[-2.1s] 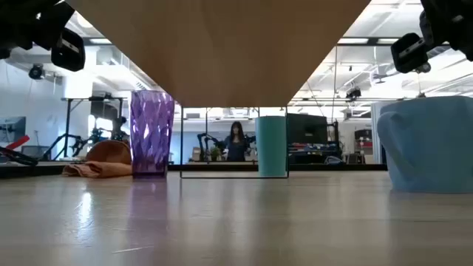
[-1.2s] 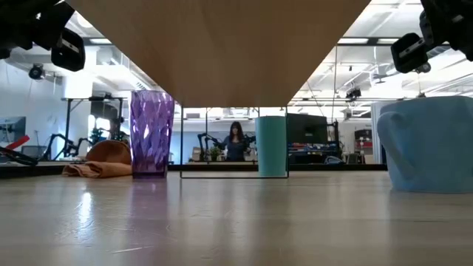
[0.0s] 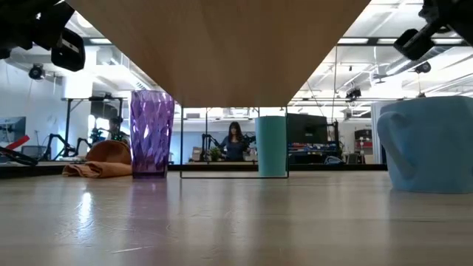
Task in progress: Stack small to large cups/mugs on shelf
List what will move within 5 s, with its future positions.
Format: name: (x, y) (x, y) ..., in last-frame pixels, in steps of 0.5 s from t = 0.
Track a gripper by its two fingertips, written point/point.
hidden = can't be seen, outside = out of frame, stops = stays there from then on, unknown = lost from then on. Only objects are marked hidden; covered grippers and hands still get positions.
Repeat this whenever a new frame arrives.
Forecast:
small clear glass: hidden hidden hidden hidden hidden hidden hidden hidden hidden (448, 1) (408, 2)
right gripper: (410, 35)/(425, 35) (411, 16)/(427, 21) outside outside outside outside outside outside outside outside outside

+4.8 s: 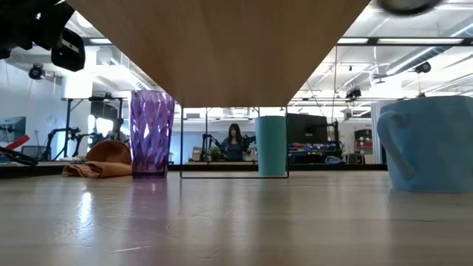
left gripper: (61, 44)/(74, 46) (61, 44)/(74, 46) (61, 44)/(74, 46) (61, 44)/(74, 46) (61, 44)/(74, 46) (59, 33)/(72, 34) (52, 18)/(65, 18) outside outside outside outside

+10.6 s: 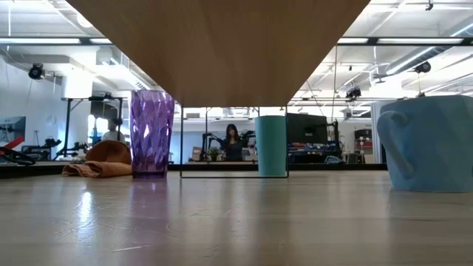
right gripper: outside outside outside outside (294, 106)/(303, 111) (287, 113)/(296, 118) (281, 120)/(289, 126) (279, 124)/(285, 129) (276, 119)/(285, 123) (297, 103)/(305, 108) (353, 71)/(362, 77)

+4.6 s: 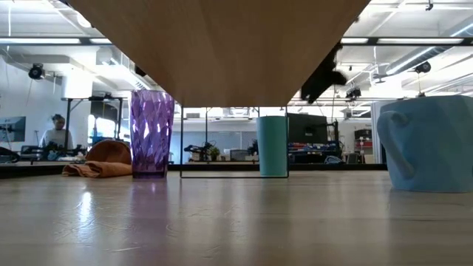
light blue faceted mug: (433, 144) (433, 144) (433, 144) (433, 144) (434, 144) (424, 130) hidden hidden hidden hidden hidden
left gripper: outside outside outside outside outside (141, 61)/(156, 61) (123, 56)/(138, 56) (106, 54)/(121, 54) stops
right gripper: (302, 99)/(310, 104) (363, 73)/(372, 80) (410, 87)/(424, 95) (425, 116)/(441, 125) (430, 134)/(442, 139) (428, 125)/(434, 128) outside outside outside outside outside

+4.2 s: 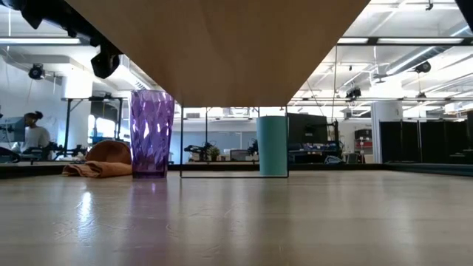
left gripper: (106, 55)/(120, 55) (106, 55)/(120, 55) (106, 55)/(120, 55) (106, 55)/(120, 55) (117, 48)/(132, 48) (128, 45)/(143, 45) (131, 53)/(146, 53) stops
right gripper: outside outside outside outside outside outside (278, 109)/(290, 112) (280, 128)/(289, 132) outside outside outside

